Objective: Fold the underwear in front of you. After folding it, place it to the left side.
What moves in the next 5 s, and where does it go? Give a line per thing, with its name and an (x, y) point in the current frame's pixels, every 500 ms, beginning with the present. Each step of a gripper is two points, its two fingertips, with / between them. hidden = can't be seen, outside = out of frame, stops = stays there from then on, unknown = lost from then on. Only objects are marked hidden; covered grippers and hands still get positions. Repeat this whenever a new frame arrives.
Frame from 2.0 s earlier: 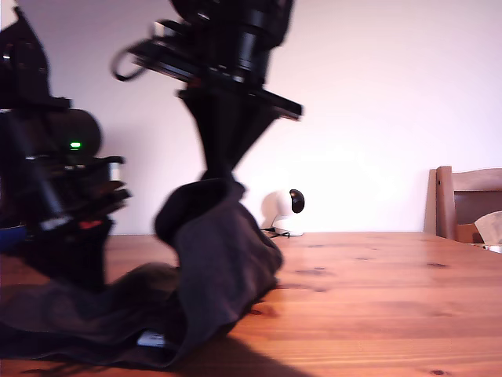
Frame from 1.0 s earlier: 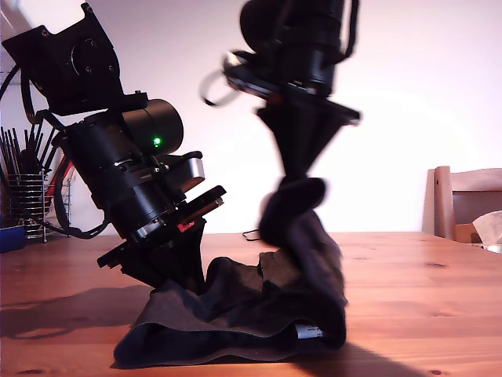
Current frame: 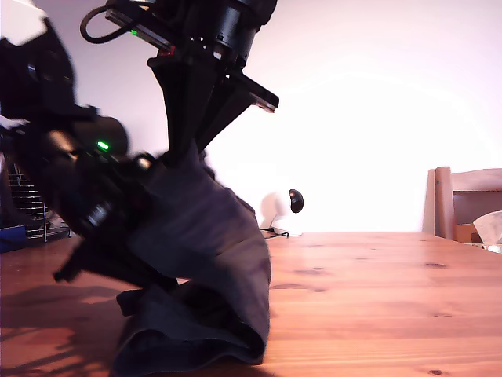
dark grey underwear: (198, 271) (196, 273) (197, 278) (198, 279) (185, 281) (160, 302) (149, 302) (145, 302) (145, 302) (157, 297) (182, 285)
robot's left gripper: (171, 302)/(175, 298) (150, 296)/(154, 292) (120, 317)/(140, 310) (109, 270)/(127, 263) (45, 228)/(63, 222) (34, 224)/(52, 218) (40, 221)/(58, 213) (53, 231)/(77, 213) (26, 269)/(65, 250) (63, 318)/(89, 308) (150, 195)/(151, 193)
robot's right gripper: (175, 165)/(178, 166) (180, 166)/(183, 167) (193, 169)/(196, 170) (200, 170)/(203, 171) (156, 168)/(159, 169) (86, 250)/(91, 251) (84, 227)/(123, 236) (166, 214)/(198, 224) (186, 209)/(216, 222) (210, 209)/(238, 221) (240, 208)/(265, 219)

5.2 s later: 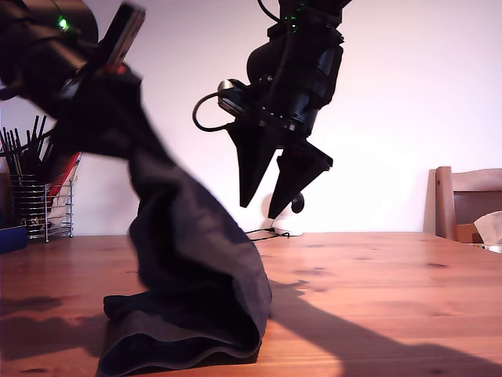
dark grey underwear: (190, 281) (204, 273) (213, 279) (206, 306) (171, 302) (144, 302) (127, 307) (110, 310) (106, 313) (98, 316) (98, 316)
robot's left gripper: (174, 166)/(175, 164) (243, 140)/(244, 138) (305, 177)/(306, 175) (218, 234)/(219, 232) (140, 289)/(142, 287) (71, 321)/(73, 320) (60, 354)/(61, 353) outside outside outside outside
robot's right gripper: (246, 208)/(270, 219) (254, 207)/(278, 218) (279, 207)/(302, 218) (272, 207)/(295, 217) (272, 207)/(295, 217) (254, 203)/(278, 215) (218, 198)/(246, 206) (227, 267)/(256, 275) (223, 261)/(252, 277) (213, 264)/(241, 279) (208, 289)/(235, 303)

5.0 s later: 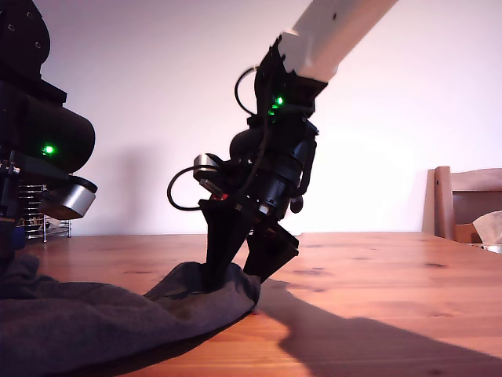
dark grey underwear: (98, 316) (98, 316) (114, 302) (116, 296) (116, 296) (153, 291) (200, 285) (229, 282) (233, 281) (243, 271) (247, 265)
robot's left gripper: outside outside outside outside/(12, 305) (44, 236)/(65, 239) (107, 214)/(111, 212) (175, 191)/(175, 190) (185, 264)/(185, 264) (205, 297)/(206, 297) (238, 297)/(239, 297) (252, 290)/(252, 290)
robot's right gripper: (208, 289)/(235, 303) (241, 306)/(246, 307) (271, 299)/(273, 299) (273, 296)/(275, 296) (273, 296)/(274, 296) (321, 290)/(323, 290) (359, 284)/(360, 283) (353, 284)/(355, 284) (344, 277)/(346, 277) (281, 211)/(283, 211) (239, 211)/(240, 212)

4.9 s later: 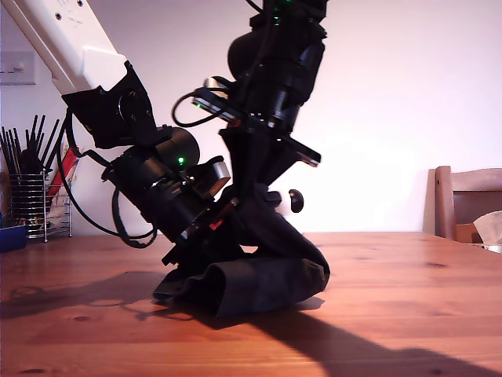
dark grey underwear: (247, 265) (245, 265) (224, 268) (201, 271) (179, 274) (147, 288) (127, 296) (199, 290) (273, 282) (241, 284) (201, 284)
robot's left gripper: (251, 292)/(251, 291) (256, 282)/(256, 282) (216, 268)/(217, 267) (140, 213)/(141, 213) (121, 190)/(121, 190) (96, 180)/(97, 180) (93, 178)/(93, 177) (93, 165)/(93, 165) (95, 163)/(95, 162) (100, 159)/(100, 159) (100, 159)/(100, 159)
robot's right gripper: (238, 211)/(240, 212) (235, 211)/(237, 211) (234, 210)/(235, 211) (218, 208)/(220, 209) (183, 210)/(185, 211) (138, 272)/(141, 272) (106, 322)/(108, 321) (202, 307)/(203, 306) (259, 299)/(266, 293) (215, 294)/(237, 282) (137, 256)/(172, 254)

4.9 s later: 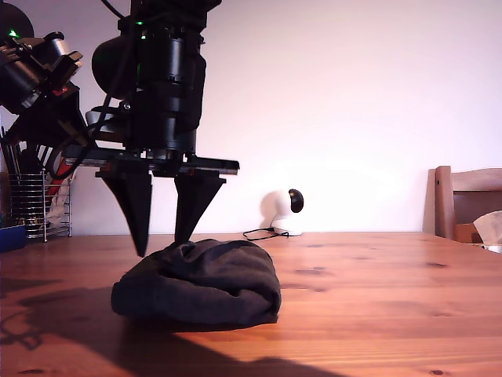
dark grey underwear: (200, 284) (203, 284) (207, 284) (210, 284) (210, 284) (210, 284) (210, 284) (207, 284) (205, 285) (184, 283) (117, 279)
robot's left gripper: (100, 159)/(100, 158) (101, 159)/(101, 159) (101, 155)/(102, 155) (102, 92)/(102, 92) (111, 151)/(112, 151) (131, 138)/(132, 138) (150, 131)/(151, 131) (206, 154)/(206, 153) (218, 245)/(218, 245) (193, 292)/(193, 292) (110, 288)/(110, 288)
robot's right gripper: (147, 256)/(179, 252) (130, 248)/(165, 248) (173, 164)/(176, 164) (160, 140)/(161, 140) (198, 139)/(198, 139) (233, 143)/(233, 143) (253, 117)/(254, 117) (293, 97)/(294, 97) (292, 123)/(293, 123) (293, 127)/(294, 127) (296, 136)/(297, 137)

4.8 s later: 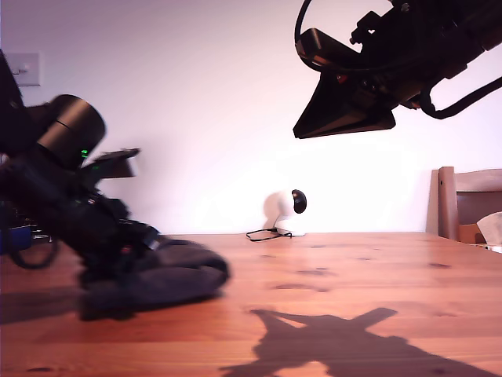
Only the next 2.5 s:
dark grey underwear: (153, 279) (63, 279) (30, 281) (35, 284) stops
robot's left gripper: (150, 287)/(151, 287) (33, 296)/(33, 296) outside (33, 263)/(34, 263) (86, 224)/(87, 224) (132, 148)/(133, 148)
robot's right gripper: (295, 134)/(296, 134) (298, 142)/(299, 142) (299, 144)/(299, 144) (297, 143)/(298, 144) (299, 144)/(300, 144) (331, 133)/(332, 133)

